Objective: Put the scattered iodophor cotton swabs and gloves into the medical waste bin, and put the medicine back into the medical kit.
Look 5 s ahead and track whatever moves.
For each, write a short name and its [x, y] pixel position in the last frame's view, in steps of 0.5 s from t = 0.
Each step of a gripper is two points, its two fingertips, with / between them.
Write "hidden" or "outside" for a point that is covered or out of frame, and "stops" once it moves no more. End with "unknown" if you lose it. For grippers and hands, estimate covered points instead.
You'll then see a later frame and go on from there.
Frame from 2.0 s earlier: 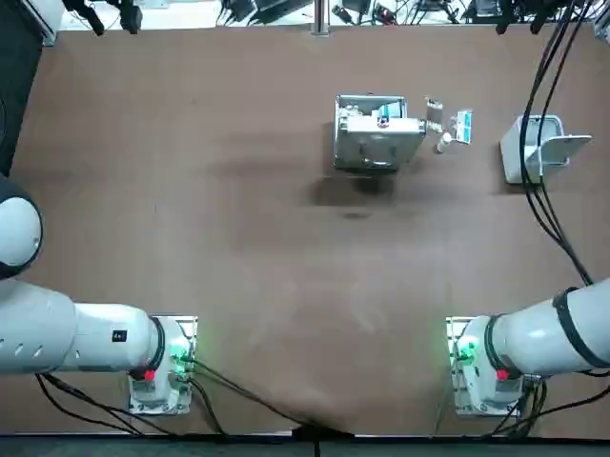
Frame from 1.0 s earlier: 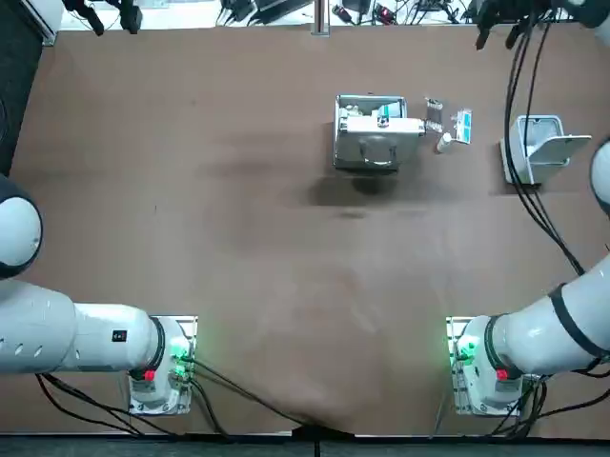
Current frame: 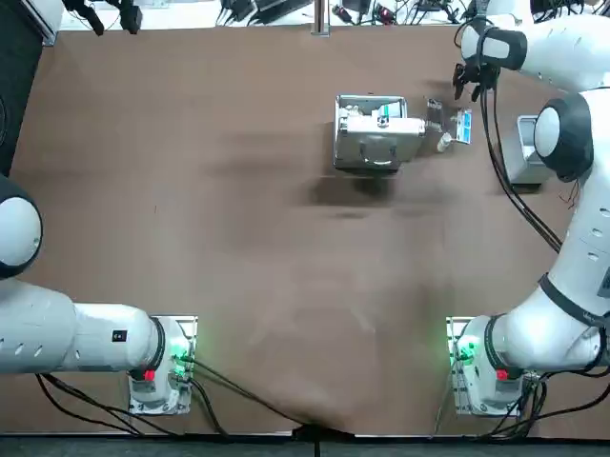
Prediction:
right gripper: [457, 98]/[474, 100] [460, 101]/[470, 102] [468, 95]/[473, 96] [482, 80]/[486, 81] [478, 89]/[484, 91] [474, 98]/[480, 100] [468, 104]/[478, 106] [463, 110]/[475, 113] [456, 113]/[467, 116] [459, 115]/[464, 117] [464, 100]/[469, 101]

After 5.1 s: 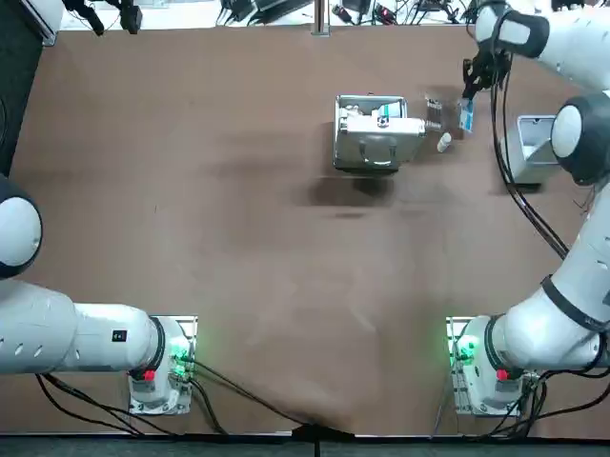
blue and white packet: [465, 115] [498, 98] [545, 110] [548, 132] [534, 149] [534, 149] [534, 149] hidden hidden hidden hidden
right gripper: [465, 97]/[470, 98] [497, 79]/[501, 81] [541, 93]/[546, 95] [543, 113]/[551, 115] [533, 104]/[558, 108] [484, 84]/[508, 88] [445, 84]/[464, 84] [435, 96]/[449, 89] [429, 103]/[439, 98] [428, 104]/[434, 101] [427, 103]/[432, 101]

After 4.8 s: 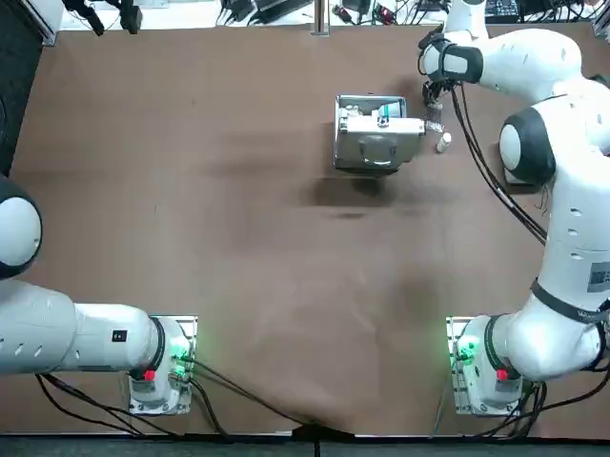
clear cotton swab packet: [435, 115] [438, 113] [464, 105] [489, 98] [520, 100] [545, 119] [551, 132] [538, 141] [534, 147] stops
right gripper: [427, 104]/[432, 102] [428, 101]/[433, 100] [458, 89]/[462, 90] [488, 78]/[492, 79] [524, 78]/[528, 81] [552, 99]/[557, 102] [558, 113]/[564, 115] [546, 113]/[558, 112] [529, 93]/[547, 89] [483, 92]/[503, 85] [452, 111]/[473, 104]

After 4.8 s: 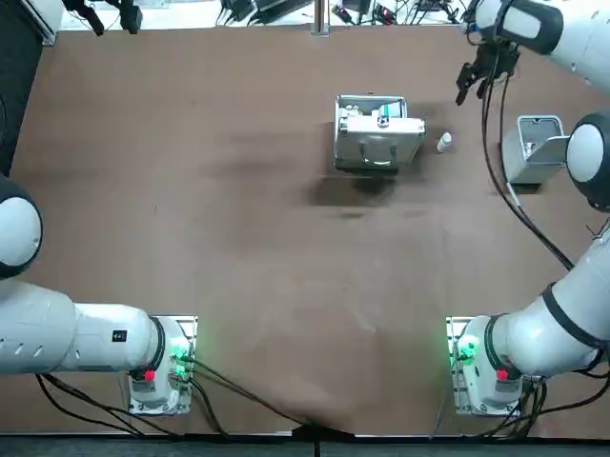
small white medicine bottle: [444, 143] [444, 143] [444, 143] [444, 143] [444, 143] [445, 119] [431, 84] [399, 85] [377, 102] [373, 108] [369, 109]
right gripper: [458, 103]/[479, 96] [440, 127]/[461, 121] [437, 140]/[457, 135] [438, 142]/[455, 138] [440, 143]/[453, 139] [441, 119]/[455, 116] [426, 82]/[440, 83] [394, 81]/[407, 83] [372, 96]/[385, 99] [367, 104]/[380, 108] [364, 106]/[376, 109]

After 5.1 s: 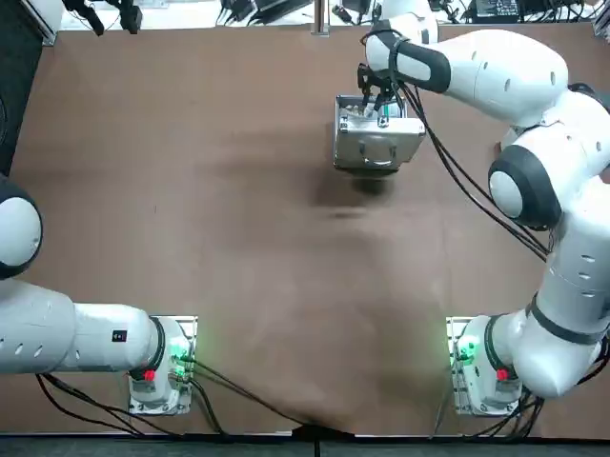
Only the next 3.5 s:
right gripper: [363, 106]/[376, 109] [362, 106]/[375, 109] [359, 97]/[380, 106] [376, 72]/[402, 80] [425, 44]/[454, 46] [474, 24]/[507, 23] [502, 29]/[536, 29] [514, 33]/[549, 34]

